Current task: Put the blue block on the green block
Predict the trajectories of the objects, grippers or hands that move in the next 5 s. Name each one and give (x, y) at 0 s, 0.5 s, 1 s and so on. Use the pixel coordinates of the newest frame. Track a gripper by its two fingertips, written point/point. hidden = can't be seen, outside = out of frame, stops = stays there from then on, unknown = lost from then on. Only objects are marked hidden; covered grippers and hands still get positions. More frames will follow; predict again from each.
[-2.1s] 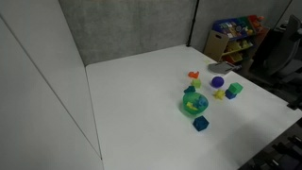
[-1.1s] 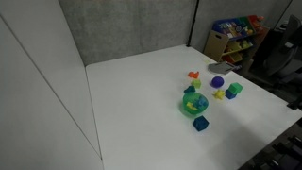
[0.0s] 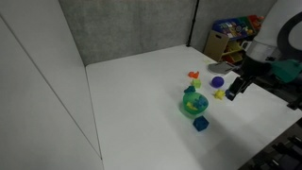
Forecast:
dark blue block: (201, 123) (201, 123) (201, 123) (201, 123) (200, 124) (197, 119) (197, 111) (201, 98) (212, 88) (224, 78) (233, 76)
gripper: (241, 93)/(231, 100) (223, 105)/(213, 112) (214, 111)/(202, 118) (209, 116)/(197, 123) (204, 122)/(195, 127) (199, 119)/(193, 122) (199, 110)/(193, 114) (204, 97)/(197, 100) (215, 86)/(208, 89) (227, 78)/(220, 80) (237, 76)/(229, 77)

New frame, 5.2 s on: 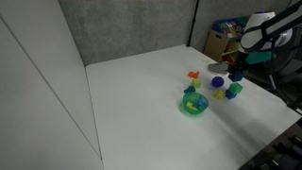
dark blue block: (236, 76) (239, 77) (242, 78) (242, 81) (241, 81) (240, 82) stops
gripper: (239, 76)/(232, 78) (243, 77)/(237, 78) (245, 79)/(239, 80) (244, 81)/(238, 83) (243, 81)/(237, 83) (242, 82)/(236, 84) (244, 82)/(235, 84) (242, 78)/(231, 80) (238, 70)/(227, 73) (243, 69)/(232, 72) (255, 67)/(242, 71)

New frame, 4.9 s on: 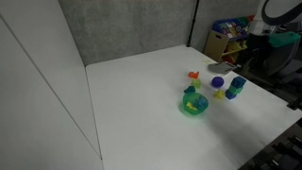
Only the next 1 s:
gripper: (251, 68)/(239, 72) (268, 60)/(255, 65) (291, 44)/(277, 49)

